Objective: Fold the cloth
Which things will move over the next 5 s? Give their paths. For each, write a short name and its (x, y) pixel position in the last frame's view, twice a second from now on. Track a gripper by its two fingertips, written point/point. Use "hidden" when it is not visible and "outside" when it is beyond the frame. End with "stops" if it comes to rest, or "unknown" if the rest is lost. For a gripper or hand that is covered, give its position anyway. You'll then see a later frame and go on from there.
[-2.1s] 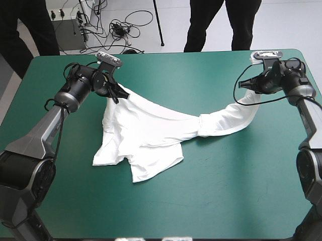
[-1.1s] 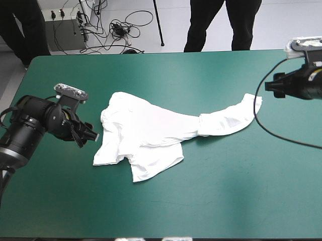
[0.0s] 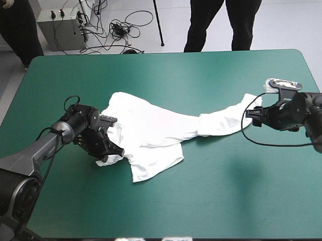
white T-shirt: (160, 132) (160, 132) (160, 131) (170, 114) (162, 83) (156, 132) (163, 134) (171, 136) (176, 138) stops
left gripper: (107, 159)/(104, 162) (107, 159)/(104, 162) (104, 156)/(101, 159) (72, 86)/(70, 88) (12, 41)/(10, 46) outside outside outside (104, 101)/(100, 106) (101, 88)/(94, 103) (99, 90)/(92, 105)
right gripper: (255, 108)/(256, 125) (246, 116)/(259, 124) (244, 115)/(249, 118) (263, 60)/(266, 63) (305, 7)/(308, 11) outside outside outside (247, 68)/(249, 74) (253, 58)/(256, 75) (246, 97)/(252, 118)

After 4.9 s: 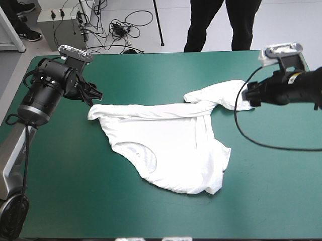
white T-shirt: (177, 137) (177, 137) (177, 137) (177, 137) (177, 136) (177, 136) (179, 130) (185, 116) (180, 90) (168, 98) (162, 118)
left gripper: (96, 86)/(89, 102) (107, 101)/(100, 114) (113, 117)/(110, 128) (111, 125)/(109, 128) (111, 125)/(109, 128) (111, 125)/(109, 128) (106, 113)/(104, 116) (92, 85)/(90, 89) (43, 35)/(42, 39) outside outside
right gripper: (249, 84)/(254, 105) (238, 136)/(246, 156) (234, 147)/(242, 165) (215, 158)/(225, 173) (211, 156)/(218, 168) (218, 159)/(222, 164) (226, 138)/(229, 141) (242, 87)/(244, 91) (280, 33)/(283, 37) outside outside

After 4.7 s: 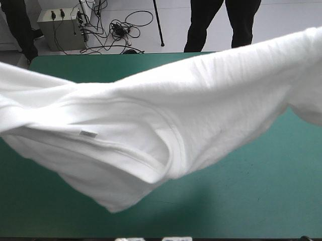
white T-shirt: (164, 110) (161, 122) (158, 134) (173, 131) (176, 135) stops
left gripper: outside outside (98, 43)/(97, 46) (121, 57)/(119, 60) (116, 61)/(111, 73) (102, 112)/(95, 131) (117, 146)/(111, 164) (126, 156)/(122, 173) (122, 164)/(119, 173) (120, 169)/(118, 172) (120, 169)/(118, 172)
right gripper: outside outside (220, 84)/(222, 87) (223, 77)/(225, 80) (240, 61)/(243, 74) (245, 99)/(251, 120) (245, 128)/(252, 148) (242, 149)/(250, 168) (229, 169)/(237, 188) (216, 178)/(222, 195) (217, 184)/(221, 191)

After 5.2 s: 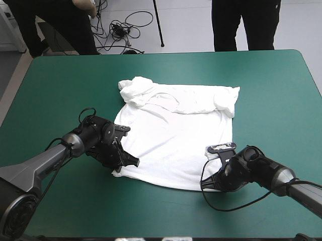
white T-shirt: (176, 136) (174, 122) (163, 111) (152, 99) (162, 93) (179, 68) (179, 53) (178, 70) (176, 88) (176, 110) (177, 129)
left gripper: (120, 169)/(118, 172) (116, 153)/(114, 156) outside outside outside outside outside outside outside (119, 160)/(117, 163) (115, 191)/(113, 194)
right gripper: (218, 186)/(221, 190) (217, 159)/(220, 162) outside outside outside outside outside outside outside (246, 149)/(248, 152) (247, 189)/(249, 192)

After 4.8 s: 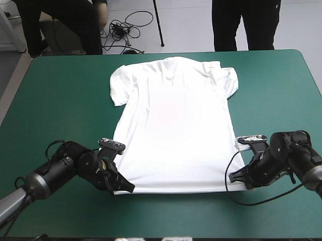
white T-shirt: (177, 128) (176, 133) (174, 139) (173, 142) (173, 142) (173, 142) (173, 142) (173, 142) (172, 142) (171, 140) (175, 127)
left gripper: (116, 188)/(114, 191) (113, 195)/(111, 198) (111, 200)/(107, 206) (117, 181)/(107, 197) (122, 149)/(114, 165) (126, 112)/(123, 125) (124, 112)/(121, 125) (121, 121)/(119, 125) (121, 122)/(119, 125) (119, 110)/(117, 113) (108, 85)/(107, 89)
right gripper: (247, 185)/(249, 188) (248, 197)/(250, 200) (247, 205)/(251, 211) (243, 171)/(250, 187) (238, 135)/(243, 152) (233, 109)/(237, 126) (226, 109)/(231, 124) (222, 121)/(236, 124) (220, 121)/(223, 123) (218, 113)/(221, 115) (233, 83)/(235, 85)

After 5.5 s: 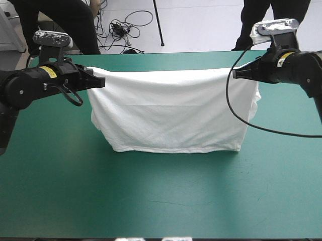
white T-shirt: (174, 108) (176, 108) (178, 103) (181, 95) (182, 93) (177, 121) (180, 141) (180, 142) stops
left gripper: (92, 71)/(91, 75) (87, 65)/(86, 69) (91, 63)/(89, 67) (108, 70)/(106, 73) (121, 87)/(119, 89) (113, 149)/(111, 152) (109, 169)/(107, 172) (109, 136)/(103, 151) (109, 106)/(103, 122) (113, 110)/(109, 121) (118, 124)/(116, 128)
right gripper: (250, 71)/(252, 74) (258, 61)/(260, 64) (259, 57)/(261, 61) (246, 64)/(248, 67) (236, 81)/(238, 84) (239, 144)/(241, 146) (242, 175)/(245, 178) (243, 136)/(250, 151) (252, 114)/(259, 134) (253, 111)/(260, 131) (253, 111)/(260, 131)

